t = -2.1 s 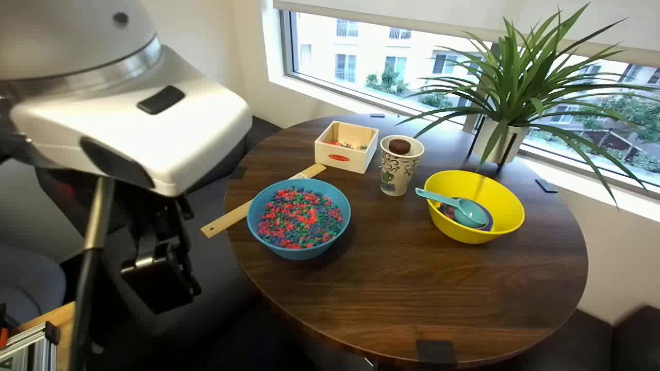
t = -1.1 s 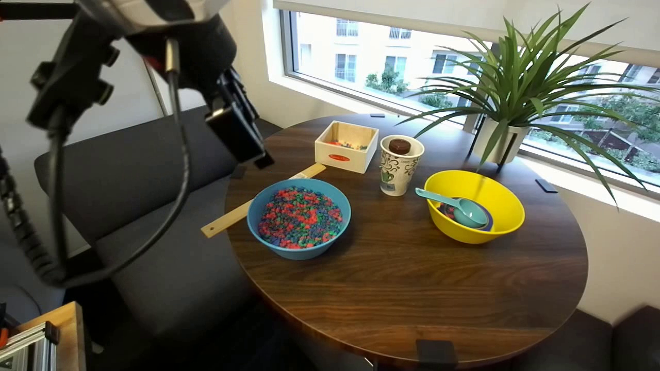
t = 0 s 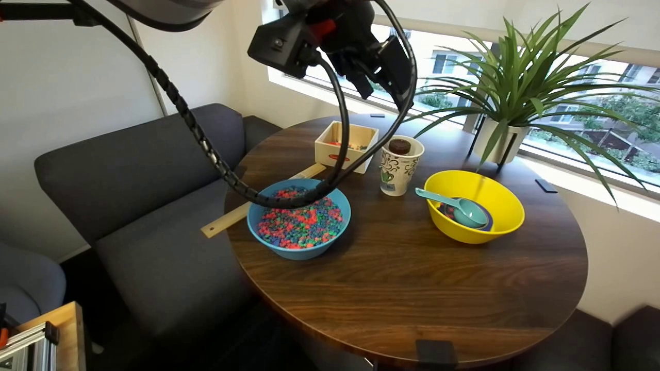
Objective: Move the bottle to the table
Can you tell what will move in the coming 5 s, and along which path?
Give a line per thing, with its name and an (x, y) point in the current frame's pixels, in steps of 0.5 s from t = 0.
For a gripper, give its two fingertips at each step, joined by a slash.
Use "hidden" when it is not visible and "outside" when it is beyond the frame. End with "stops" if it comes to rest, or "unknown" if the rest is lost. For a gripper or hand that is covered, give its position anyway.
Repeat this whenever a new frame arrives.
gripper: (407, 108)/(370, 97) (392, 112)/(358, 103) (394, 138)/(363, 127) (397, 139)/(366, 127) (424, 140)/(396, 128) (426, 140)/(399, 131) (424, 147)/(399, 139) (422, 146)/(397, 137) (421, 144)/(396, 135) (413, 149)/(389, 140) (408, 155)/(385, 146)

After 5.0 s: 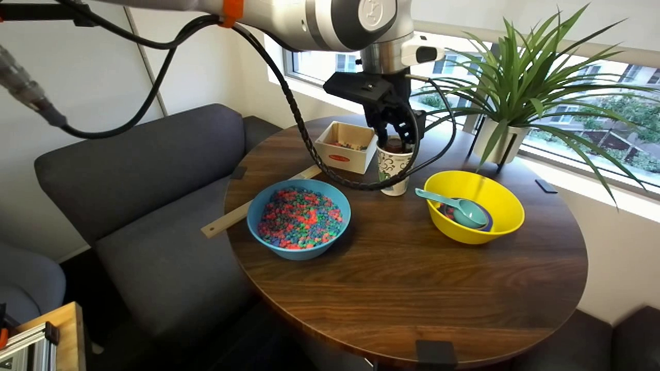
spice bottle with dark cap: (394, 165) (397, 160) (406, 128) (391, 77) (318, 76) (289, 80) (275, 89) (273, 115) (286, 126) (294, 122) (293, 120)
gripper: (408, 155)/(385, 146) (405, 157)/(389, 150) (425, 128)/(406, 121) (410, 55)/(386, 50) (322, 59)/(301, 55) (308, 72)/(288, 68) (280, 78)/(262, 78) (282, 106)/(265, 107) (290, 123)/(273, 121) (308, 118)/(292, 115) (300, 110)/(283, 109)

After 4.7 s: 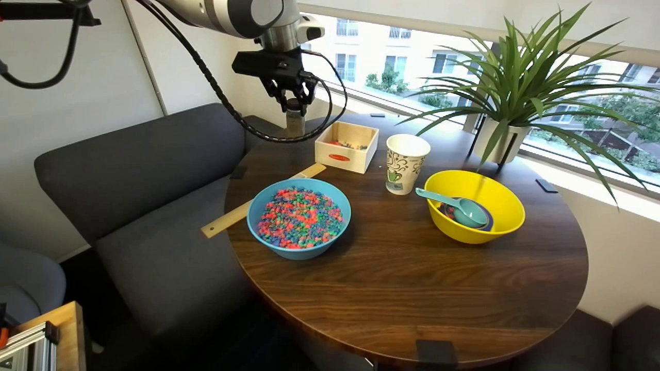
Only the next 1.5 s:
spice bottle with dark cap: (295, 120) (292, 120) (287, 128) (286, 132)
gripper: (303, 114)/(287, 111) (300, 111)/(284, 111) (295, 119)/(278, 119) (301, 116)/(273, 116)

